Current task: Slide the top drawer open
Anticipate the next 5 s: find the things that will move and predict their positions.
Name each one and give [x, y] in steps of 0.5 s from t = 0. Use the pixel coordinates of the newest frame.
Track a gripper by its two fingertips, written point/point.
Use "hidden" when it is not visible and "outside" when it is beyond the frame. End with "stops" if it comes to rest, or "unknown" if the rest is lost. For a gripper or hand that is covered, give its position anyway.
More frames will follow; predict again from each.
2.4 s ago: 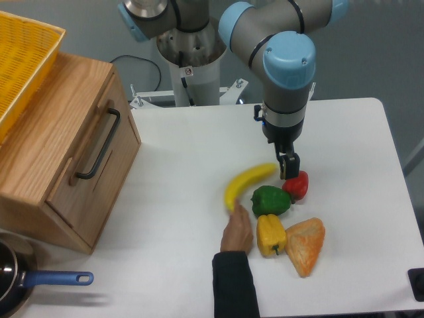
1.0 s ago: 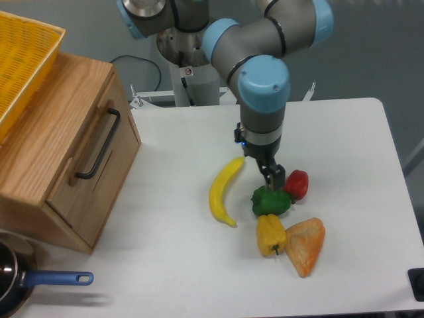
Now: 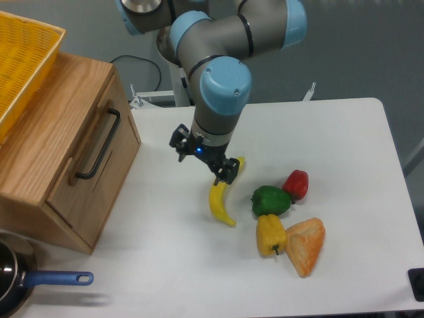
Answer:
wooden drawer with black handle: [49, 144] [49, 144] [49, 144] [49, 144] [49, 144] [49, 144] [49, 144] [50, 145] [52, 145] [63, 148] [74, 151]
gripper: [215, 180]/[183, 158] [185, 173]/[151, 151] [167, 169]/[131, 148] [148, 162]/[111, 141] [141, 162]/[104, 141] [141, 163]/[105, 143] [138, 163]/[102, 142] [138, 164]/[102, 143] [142, 166]/[106, 146] [149, 169]/[112, 149] [162, 172]/[124, 152]

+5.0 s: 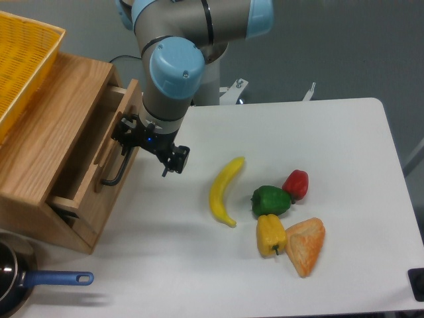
wooden drawer with black handle: [74, 151] [85, 154] [96, 157] [107, 160] [115, 162] stops
gripper: [162, 172]/[124, 152] [175, 173]/[138, 155] [187, 174]/[149, 156] [196, 174]/[158, 156] [206, 174]/[169, 156] [208, 174]/[171, 156] [209, 172]/[171, 153] [229, 167]/[190, 148] [250, 164]/[212, 145] [255, 177]/[221, 156] [260, 195]/[227, 173]

